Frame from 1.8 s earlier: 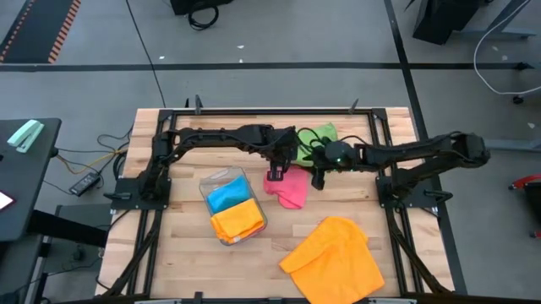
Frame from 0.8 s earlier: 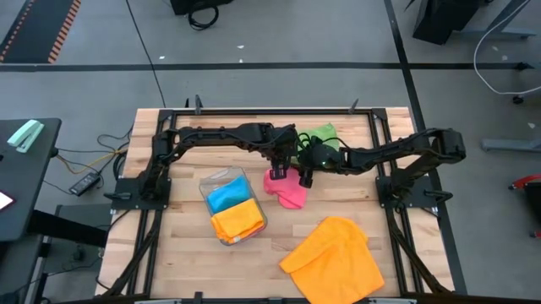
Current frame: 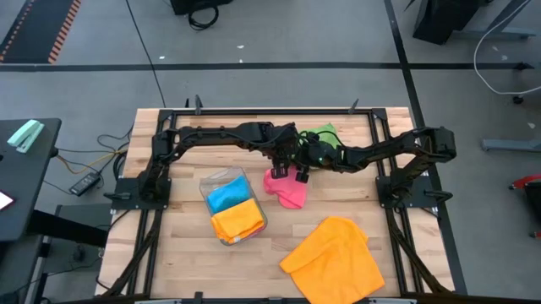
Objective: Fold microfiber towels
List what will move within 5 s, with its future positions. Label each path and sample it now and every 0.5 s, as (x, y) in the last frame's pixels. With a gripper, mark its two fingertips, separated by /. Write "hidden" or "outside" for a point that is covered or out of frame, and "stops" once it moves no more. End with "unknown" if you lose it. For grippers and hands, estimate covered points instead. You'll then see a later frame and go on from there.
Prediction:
green microfiber towel: (314, 146) (314, 146) (314, 146) (315, 146) (317, 147) (320, 150) (321, 156) (322, 153) (322, 150) (322, 148) (319, 151)
robot's left gripper: (287, 158)/(287, 159) (284, 158)/(284, 161) (280, 157)/(285, 168) (285, 157)/(288, 169) (291, 154)/(294, 165) (293, 161)/(296, 172) (292, 158)/(296, 170) (291, 159)/(293, 173) (295, 146)/(297, 163) (295, 133)/(300, 149) (297, 136)/(300, 148)
robot's right gripper: (289, 158)/(291, 149) (290, 156)/(291, 154) (291, 156)/(292, 155) (294, 155)/(294, 154) (297, 156)/(298, 154) (301, 153)/(302, 151) (307, 149)/(308, 148) (314, 142)/(315, 141) (319, 125)/(321, 124) stops

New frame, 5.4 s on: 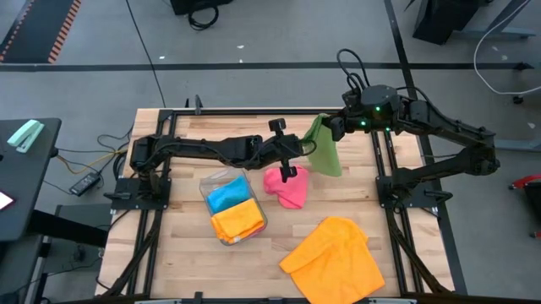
green microfiber towel: (322, 149) (316, 154) (314, 175) (312, 196) (302, 143) (298, 146) (298, 163) (297, 170) stops
robot's left gripper: (299, 140)/(299, 141) (291, 151)/(291, 151) (284, 185)/(284, 185) (283, 181)/(283, 181) (290, 122)/(290, 123) (288, 122)/(289, 123) (284, 168)/(284, 169) (278, 172)/(278, 173) (276, 168)/(276, 168) (275, 166)/(275, 167) (271, 161)/(274, 168)
robot's right gripper: (319, 121)/(320, 120) (318, 129)/(319, 127) (324, 172)/(324, 170) (326, 172)/(325, 170) (327, 130)/(328, 127) (323, 135)/(323, 133) (324, 173)/(324, 171) (321, 164)/(321, 162) (317, 162)/(317, 160) (315, 162)/(315, 160) (318, 160)/(318, 154)

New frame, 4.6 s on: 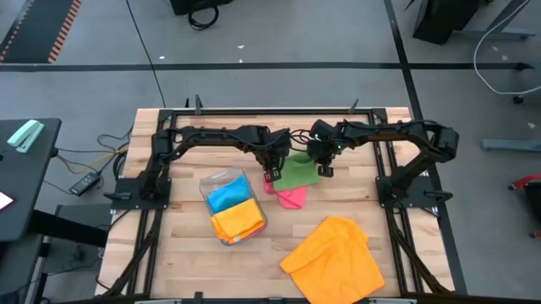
robot's left gripper: (274, 166)/(275, 166) (270, 159)/(273, 167) (273, 173)/(273, 182) (273, 177)/(274, 187) (252, 174)/(253, 183) (242, 163)/(243, 172) (238, 159)/(239, 168) (238, 159)/(239, 168) (256, 169)/(257, 178) (269, 168)/(272, 183) (272, 166)/(276, 182)
robot's right gripper: (315, 163)/(315, 160) (320, 160)/(322, 152) (321, 177)/(321, 170) (306, 183)/(305, 173) (294, 189)/(294, 175) (288, 188)/(288, 170) (286, 188)/(286, 171) (285, 181)/(286, 173) (286, 178)/(286, 177) stops

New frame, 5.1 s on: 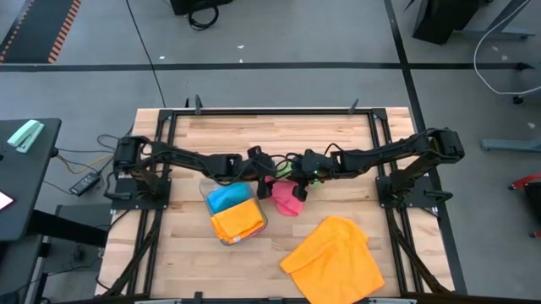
green microfiber towel: (296, 171) (296, 170) (295, 170) (290, 160) (280, 148) (277, 148) (274, 150) (274, 150) (283, 144) (294, 128) (298, 140)
robot's left gripper: (273, 164)/(277, 181) (275, 171)/(277, 180) (280, 174)/(280, 174) (279, 151)/(279, 151) (276, 133)/(277, 134) (274, 139)/(274, 139) (273, 140)/(274, 141) (268, 146)/(268, 147) (277, 135)/(277, 136) (279, 118)/(279, 119) (286, 130)/(285, 132)
robot's right gripper: (287, 177)/(287, 177) (286, 177)/(286, 177) (289, 177)/(290, 175) (304, 158)/(309, 148) (305, 164)/(307, 154) (286, 153)/(291, 139) (275, 157)/(282, 142) (280, 155)/(281, 151) (293, 144)/(293, 143) (304, 124)/(304, 122) (308, 139)/(307, 136)

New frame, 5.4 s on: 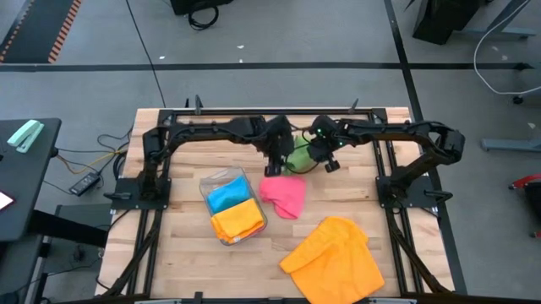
green microfiber towel: (298, 155) (300, 158) (300, 159) (302, 159) (302, 159) (303, 156) (316, 155) (327, 154) stops
robot's left gripper: (287, 156)/(286, 165) (280, 167)/(280, 177) (270, 163)/(271, 170) (272, 169)/(273, 175) (271, 169)/(272, 175) (270, 164)/(272, 169) (274, 163)/(275, 169) (277, 165)/(278, 170) stops
robot's right gripper: (312, 158)/(310, 152) (325, 169)/(322, 160) (308, 149)/(310, 141) (301, 141)/(304, 133) (300, 146)/(300, 138) (300, 138)/(300, 137) (321, 138)/(321, 137) (341, 144)/(343, 143) (338, 131)/(345, 125) (331, 128)/(338, 123) (320, 167)/(322, 158)

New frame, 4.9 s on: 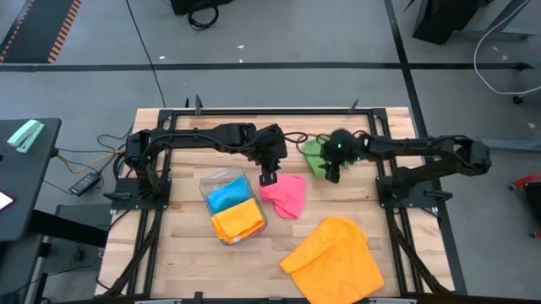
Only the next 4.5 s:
robot's left gripper: (279, 163)/(280, 168) (279, 163)/(280, 169) (277, 164)/(277, 170) (274, 165)/(274, 171) (274, 165)/(274, 171) (272, 166)/(271, 171) stops
robot's right gripper: (319, 165)/(321, 156) (329, 160)/(336, 155) (343, 141)/(353, 138) (342, 145)/(355, 139) (338, 144)/(350, 140) (336, 150)/(349, 146) (339, 148)/(346, 146) (348, 139)/(348, 139) (340, 133)/(340, 133) (331, 139)/(331, 139)

